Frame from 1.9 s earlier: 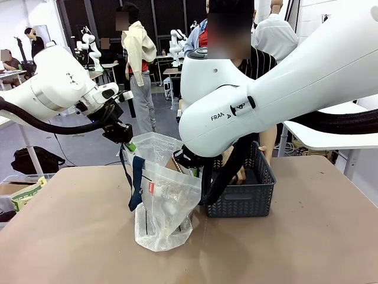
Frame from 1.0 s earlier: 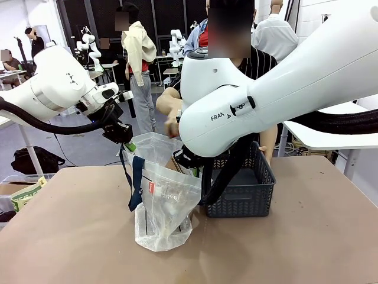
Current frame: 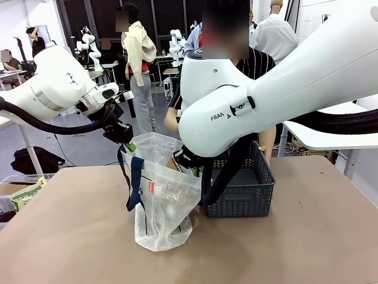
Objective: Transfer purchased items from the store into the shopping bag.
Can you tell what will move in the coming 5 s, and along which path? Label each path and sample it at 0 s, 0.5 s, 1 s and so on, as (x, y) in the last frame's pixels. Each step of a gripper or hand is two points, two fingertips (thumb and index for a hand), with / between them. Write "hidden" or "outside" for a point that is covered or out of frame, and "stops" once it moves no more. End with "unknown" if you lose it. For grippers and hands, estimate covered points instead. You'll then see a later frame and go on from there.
translucent shopping bag with blue handles: (164, 192) (162, 192) (159, 191) (151, 191) (141, 191) (140, 190) (140, 189) (138, 189) (136, 188) stops
dark gray plastic basket: (239, 182) (239, 180) (237, 174) (236, 167) (236, 164) (251, 151) (283, 133) (302, 112) (315, 110) (329, 111) (337, 114)
hand on the left: (195, 134)/(190, 140) outside outside (202, 140)/(201, 158) (205, 137)/(203, 155) (217, 131)/(218, 146) (255, 131)/(257, 138) (289, 113)/(291, 120) (297, 102)/(311, 109) (321, 102)/(331, 110) (329, 108)/(339, 116)
hand on the right: (259, 149)/(268, 166) (257, 147)/(265, 162) (253, 139)/(259, 152) (250, 135)/(256, 147) (248, 132)/(254, 142) (246, 119)/(254, 127) (251, 110)/(261, 117) outside outside (308, 101)/(315, 106) (309, 101)/(316, 106)
robot's left gripper: (134, 150)/(134, 150) (141, 150)/(141, 150) (145, 147)/(145, 147) (148, 142)/(147, 142) (150, 143)/(150, 143) (148, 140)/(148, 142) (147, 135)/(149, 142) (148, 134)/(151, 141) (152, 137)/(153, 143) (157, 141)/(155, 146) (157, 145)/(156, 146)
robot's right gripper: (196, 174)/(195, 174) (187, 171)/(186, 171) (171, 170)/(170, 170) (153, 174)/(152, 175) (140, 175)/(139, 175) (137, 176)/(137, 177) (137, 175)/(136, 176) (132, 176)/(132, 176) (127, 178)/(127, 178) (124, 178)/(123, 179) (122, 177)/(122, 177)

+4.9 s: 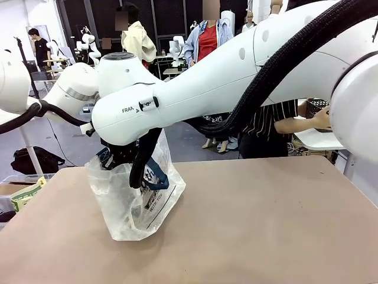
translucent shopping bag with blue handles: (135, 186) (135, 186) (135, 186) (135, 186) (135, 186) (135, 186) (134, 184) (128, 179) (116, 172) (91, 168) (59, 167)
dark gray plastic basket: hidden hidden (300, 88) (300, 88) (300, 88) (300, 88) (300, 88) (300, 88) (302, 89) (310, 94) (321, 101)
hand on the left: (328, 107)/(338, 114) (330, 112)/(340, 121) stops
hand on the right: (309, 101)/(315, 106) (310, 99)/(316, 106) (311, 99)/(316, 106) (311, 99)/(316, 106) (311, 98)/(315, 106) (312, 98)/(315, 106) (302, 88)/(303, 96) outside (290, 81)/(288, 88) (296, 85)/(294, 93) (306, 93)/(302, 102)
robot's left gripper: (157, 145)/(156, 146) (158, 146)/(157, 146) (158, 146)/(158, 147) (157, 146)/(157, 146) (158, 146)/(158, 147) (159, 147)/(159, 147) (157, 148)/(157, 148) (144, 140)/(143, 140) (126, 132)/(125, 132) (92, 124)/(92, 124) (65, 122)/(65, 122)
robot's right gripper: (123, 178)/(122, 178) (122, 175)/(121, 176) (127, 167)/(117, 174) (148, 145)/(126, 160) (246, 124)/(219, 131) (360, 157)/(324, 152) (362, 166)/(327, 157) stops

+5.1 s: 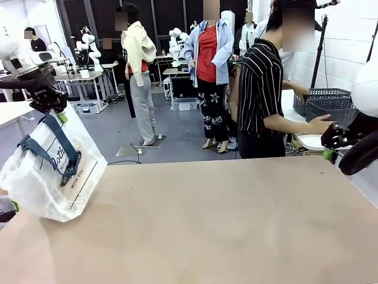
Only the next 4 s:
translucent shopping bag with blue handles: (53, 167) (56, 167) (39, 166) (37, 168) (39, 166) (45, 164) stops
hand on the right: (308, 94)/(304, 104) (309, 96)/(303, 107) (300, 84)/(302, 89) (289, 114)/(293, 120) (290, 114)/(294, 120) (292, 114)/(296, 120) (297, 115)/(300, 120) stops
robot's left gripper: (65, 123)/(64, 123) (64, 124)/(63, 124) (36, 123)/(35, 123) (37, 126)/(36, 126) (42, 120)/(31, 122) (49, 105)/(28, 108) (86, 89)/(65, 94) (127, 125)/(109, 132) (128, 130)/(111, 137)

